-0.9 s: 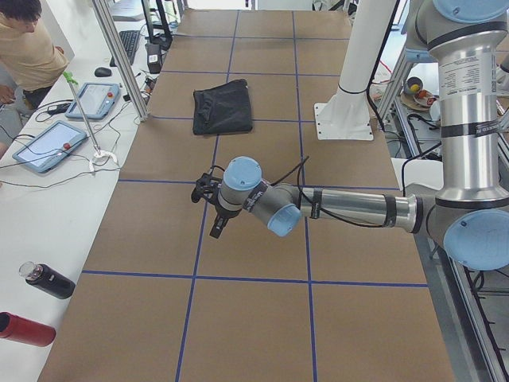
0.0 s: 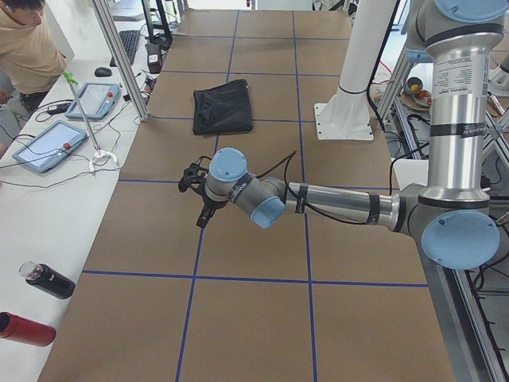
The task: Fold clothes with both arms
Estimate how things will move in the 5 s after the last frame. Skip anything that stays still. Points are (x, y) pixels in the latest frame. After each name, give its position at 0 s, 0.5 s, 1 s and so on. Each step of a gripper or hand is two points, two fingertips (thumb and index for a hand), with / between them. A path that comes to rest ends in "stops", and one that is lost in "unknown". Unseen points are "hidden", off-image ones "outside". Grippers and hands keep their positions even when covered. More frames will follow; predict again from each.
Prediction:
human hand on the left: (8, 95)/(6, 102) (14, 91)/(13, 98) (20, 86)/(19, 94) (20, 86)/(21, 94) (18, 87)/(21, 96) (18, 88)/(22, 99) (24, 92)/(25, 107) (37, 86)/(40, 97) (50, 80)/(54, 86) (59, 77)/(65, 83) (68, 74)/(76, 83)
human hand on the right: outside outside (49, 65)/(58, 68) (47, 67)/(55, 69) (45, 69)/(52, 71) (43, 72)/(49, 75) (49, 79)/(52, 84) (60, 67)/(64, 70) (70, 55)/(76, 56) (77, 51)/(83, 51) (82, 49)/(87, 48)
robot's left gripper: (203, 222)/(216, 200) (209, 214)/(223, 192) (215, 225)/(227, 201) (214, 248)/(225, 222) (213, 255)/(225, 230) (213, 252)/(226, 226) stops

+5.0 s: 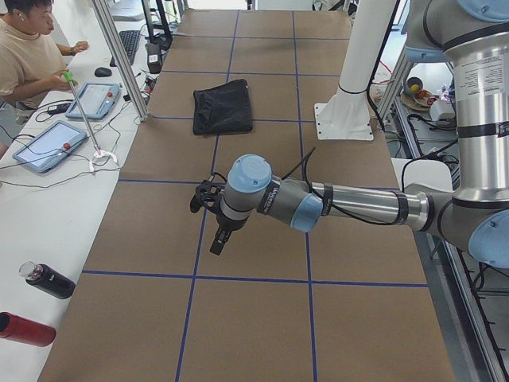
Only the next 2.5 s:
reacher stick with green handle: (87, 124) (67, 104) (53, 81) (53, 53) (52, 41) (52, 41)
human hand on the left: (68, 74)/(76, 83) (59, 72)/(67, 80) (51, 69)/(59, 76) (47, 67)/(54, 73) (47, 67)/(55, 74) (52, 70)/(61, 77)
human hand on the right: (82, 49)/(87, 48) (80, 50)/(86, 48) (74, 47)/(78, 45) (59, 35)/(56, 33) (52, 28)/(47, 26) (52, 24)/(48, 23)

